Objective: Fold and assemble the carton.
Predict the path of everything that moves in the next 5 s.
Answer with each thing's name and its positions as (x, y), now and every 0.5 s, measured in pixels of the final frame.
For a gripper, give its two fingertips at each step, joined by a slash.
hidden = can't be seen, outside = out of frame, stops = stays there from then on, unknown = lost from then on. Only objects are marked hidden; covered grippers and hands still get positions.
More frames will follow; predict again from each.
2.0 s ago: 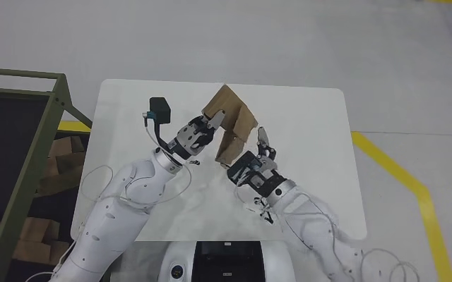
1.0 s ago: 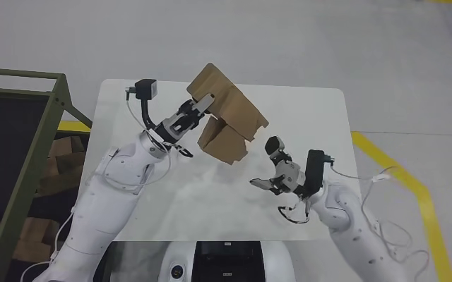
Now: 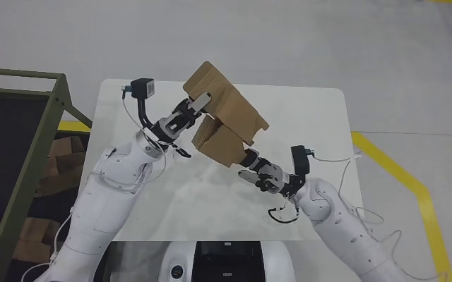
brown cardboard carton: (225, 114) (224, 112) (223, 112) (224, 113) (226, 114) (227, 117) (237, 119) (252, 123) (242, 134) (243, 148) (238, 153)
robot's left gripper: (210, 94)/(210, 94) (208, 92)/(208, 92) (208, 91)/(208, 91) (207, 89)/(207, 89) (209, 92)/(209, 92) (208, 96)/(208, 96) (208, 101)/(208, 101) (199, 100)/(199, 105) (197, 108)/(184, 122) (203, 117)/(192, 131) (210, 120)/(201, 139)
robot's right gripper: (239, 174)/(240, 154) (238, 172)/(238, 153) (238, 166)/(238, 152) (239, 160)/(239, 155) (245, 155)/(245, 155) (252, 153)/(252, 153) (261, 154)/(261, 153) (266, 155)/(266, 154) (257, 167)/(256, 167) (261, 171)/(261, 171) (255, 177)/(254, 177)

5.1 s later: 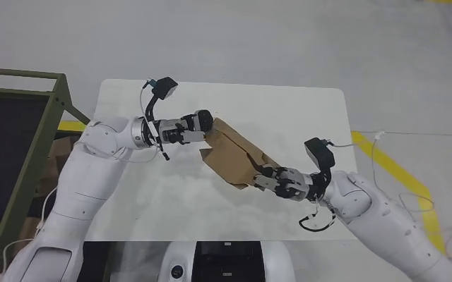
brown cardboard carton: (237, 154) (234, 152) (232, 153) (227, 158) stops
robot's left gripper: (212, 119)/(203, 139) (209, 123)/(199, 145) (208, 123)/(199, 146) (209, 123)/(200, 146) (196, 115)/(185, 135) (202, 135)/(190, 153) (206, 146)/(194, 166) (203, 136)/(185, 154) (206, 143)/(191, 160) (209, 155)/(195, 173) (214, 156)/(192, 166)

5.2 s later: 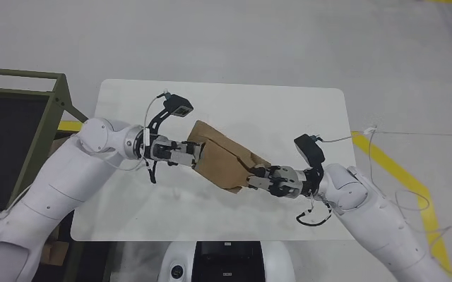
brown cardboard carton: (225, 157) (220, 154) (220, 157) (216, 156) (215, 149) (215, 139) (218, 136) (221, 137) (222, 139) (223, 142) (223, 145)
robot's left gripper: (215, 157)/(191, 162) (215, 160)/(204, 163) (215, 164)/(209, 167) (215, 168)/(215, 168) (213, 155)/(213, 155) (210, 139)/(210, 139) (213, 139)/(213, 139) (218, 141)/(218, 141) (222, 142)/(222, 142) (221, 146)/(221, 146) (221, 148)/(221, 149)
robot's right gripper: (246, 179)/(246, 179) (248, 175)/(248, 175) (248, 175)/(248, 174) (248, 175)/(248, 175) (256, 181)/(249, 163) (277, 195)/(266, 149) (265, 207)/(258, 151) (262, 201)/(271, 142) (260, 210)/(261, 147) (255, 203)/(252, 146) (260, 200)/(253, 147)

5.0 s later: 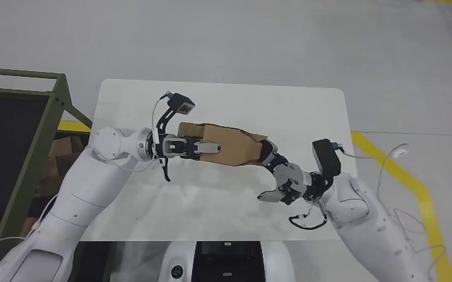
brown cardboard carton: (223, 145) (224, 146) (225, 148) (226, 149) (226, 150) (226, 150) (225, 148) (224, 146) (224, 148) (229, 151) (230, 155)
robot's left gripper: (221, 148)/(221, 149) (225, 150)/(225, 150) (229, 152)/(229, 153) (231, 155)/(231, 155) (231, 155)/(231, 156) (231, 154)/(231, 154) (225, 152)/(225, 152) (222, 149)/(222, 149) (222, 151)/(222, 151) (225, 154)/(224, 154) (226, 153)/(226, 153)
robot's right gripper: (260, 200)/(253, 147) (270, 214)/(254, 148) (239, 221)/(234, 152) (223, 216)/(222, 149) (221, 214)/(220, 150) (232, 222)/(229, 146) (246, 216)/(260, 146) (249, 237)/(252, 167) (239, 228)/(242, 160) (228, 228)/(229, 162) (225, 229)/(223, 163)

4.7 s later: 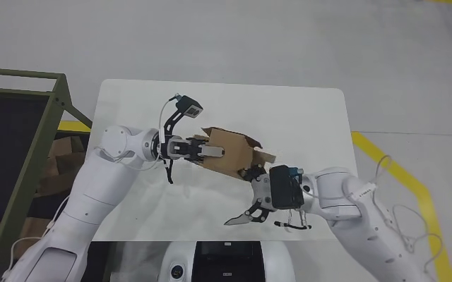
robot's left gripper: (225, 153)/(225, 153) (226, 153)/(226, 153) (225, 156)/(225, 156) (225, 158)/(225, 158) (226, 161)/(226, 161) stops
robot's right gripper: (226, 228)/(226, 161) (225, 227)/(224, 161) (230, 220)/(233, 154) (257, 212)/(267, 142) (248, 211)/(254, 147) (243, 221)/(244, 156) (232, 213)/(235, 152) (228, 213)/(230, 152) (223, 213)/(225, 153) stops

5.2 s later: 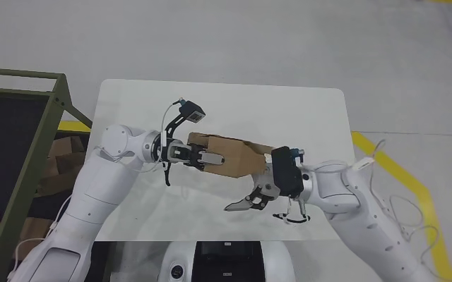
robot's right gripper: (226, 213)/(228, 151) (248, 213)/(251, 148) (281, 203)/(280, 151) (263, 195)/(252, 150) (260, 192)/(248, 147) (249, 190)/(244, 145) (252, 187)/(245, 143) (249, 183)/(242, 146) (246, 173)/(241, 151) (255, 161)/(254, 141) (260, 159)/(264, 136)

